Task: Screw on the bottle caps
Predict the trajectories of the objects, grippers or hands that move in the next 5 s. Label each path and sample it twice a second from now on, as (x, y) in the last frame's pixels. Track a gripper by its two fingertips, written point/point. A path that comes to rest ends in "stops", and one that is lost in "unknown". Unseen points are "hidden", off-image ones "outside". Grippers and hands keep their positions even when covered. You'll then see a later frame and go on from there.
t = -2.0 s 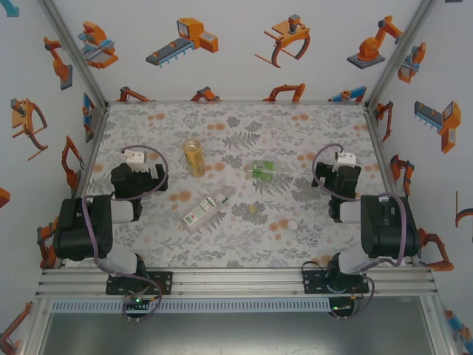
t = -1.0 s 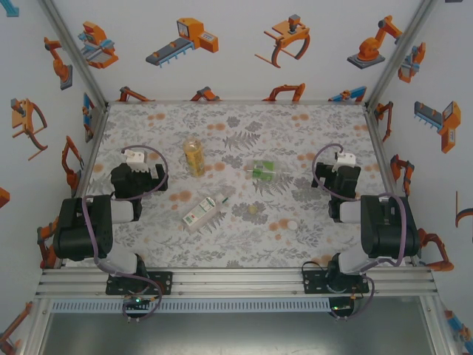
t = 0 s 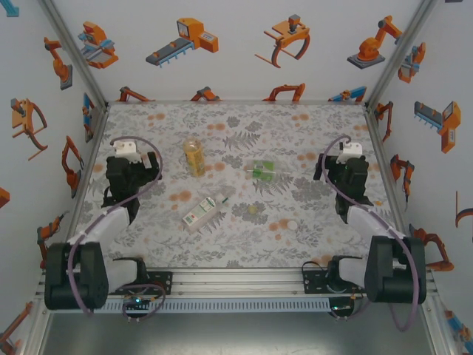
clear bottle with white label: (206, 211) (206, 211) (206, 211) (206, 211) (206, 211) (206, 211) (206, 211) (208, 205) (213, 180) (216, 161) (208, 161)
robot's left gripper: (128, 158)/(154, 156) (162, 144)/(188, 151) (199, 176)/(219, 194) (201, 193)/(220, 211) (200, 200)/(218, 217) (201, 203)/(217, 219) (205, 204)/(217, 217) (208, 205)/(217, 215) (217, 172)/(225, 183) (219, 163)/(225, 177) (213, 162)/(219, 176)
robot's right gripper: (322, 156)/(346, 158) (315, 162)/(336, 164) (314, 166)/(335, 167) (312, 167)/(331, 168) (311, 168)/(330, 169) (311, 168)/(330, 169) (311, 168)/(329, 169) (309, 169)/(328, 170) (297, 175)/(315, 175) (275, 185)/(293, 182) (272, 204)/(290, 201)

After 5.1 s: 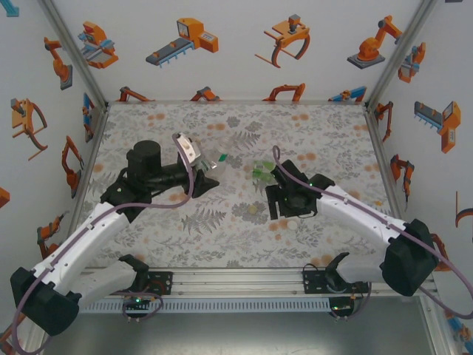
white bottle cap: (292, 225) (292, 225) hidden hidden (281, 226) stops
robot's right gripper: (273, 205)/(291, 202) (280, 214)/(298, 212) (280, 217)/(298, 215) (275, 215)/(292, 214) (271, 210)/(288, 210) stops

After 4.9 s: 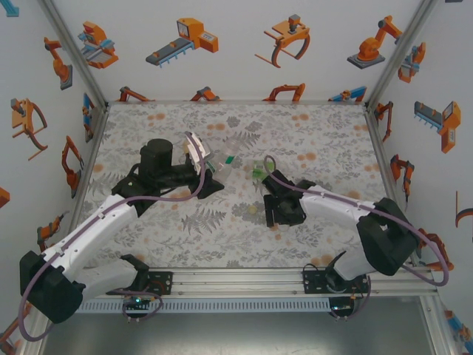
white bottle cap: (282, 226) (282, 226) (282, 226) (281, 226) hidden hidden (266, 218) stops
robot's right gripper: (272, 214)/(288, 213) (271, 213)/(287, 212) (270, 215)/(286, 213) (276, 215)/(281, 215) (264, 210)/(268, 210) (262, 205)/(265, 207) (265, 202)/(275, 205) (260, 204)/(274, 205) (259, 207)/(272, 206) stops

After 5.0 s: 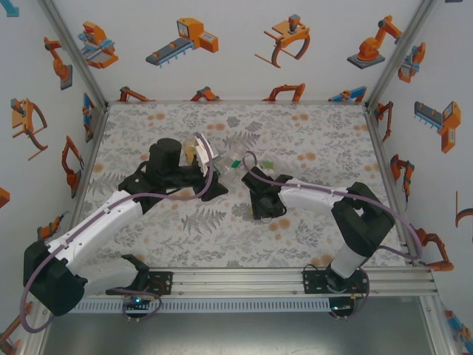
clear bottle with white label: (219, 166) (220, 166) (220, 166) (219, 167) (219, 169) (218, 180) (221, 205) (221, 206) stops
white bottle cap: (265, 219) (265, 219) (265, 219) (265, 219) hidden hidden (273, 205) (267, 205) (262, 206) (259, 207) (257, 208)
robot's left gripper: (224, 170)/(230, 182) (224, 170)/(230, 182) (225, 170)/(230, 183) (225, 170)/(230, 183) (223, 171)/(229, 184) (225, 176)/(229, 192) (226, 200)/(226, 217) (226, 203)/(226, 220) stops
robot's right gripper: (259, 207)/(271, 206) (259, 207)/(270, 206) (259, 208)/(271, 206) (260, 208)/(270, 207) (267, 199)/(278, 198) (264, 192)/(273, 185) (264, 204)/(268, 191) (258, 213)/(259, 199) (252, 210)/(254, 196) stops

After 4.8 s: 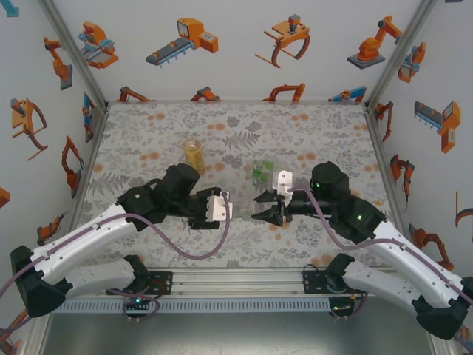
robot's left gripper: (226, 206)/(224, 223) (226, 206)/(224, 223) (226, 206)/(225, 223) (227, 207)/(225, 224) (227, 209)/(225, 226) (229, 215)/(226, 231) (229, 215)/(225, 232) (225, 213)/(223, 230) (223, 207)/(221, 224) (222, 206)/(221, 223) (227, 205)/(226, 222)
robot's right gripper: (250, 210)/(252, 196) (249, 210)/(250, 196) (249, 211)/(250, 197) (249, 213)/(250, 199) (249, 216)/(249, 202) (250, 223)/(249, 208) (249, 222)/(249, 208) (244, 212)/(248, 200) (246, 194)/(253, 193) (248, 191)/(255, 195) (253, 182)/(266, 185)

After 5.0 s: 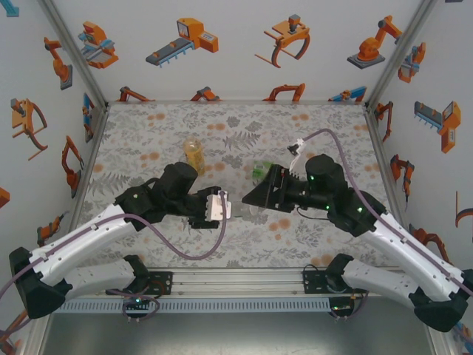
robot's right gripper: (250, 184)/(263, 189) (266, 193)/(275, 177) (256, 217)/(258, 193) (250, 216)/(251, 194) (250, 214)/(251, 195) (250, 213)/(251, 198) (249, 202)/(253, 190) (251, 185)/(257, 186) (250, 185)/(256, 189) (252, 179)/(262, 178) (259, 196)/(266, 178)

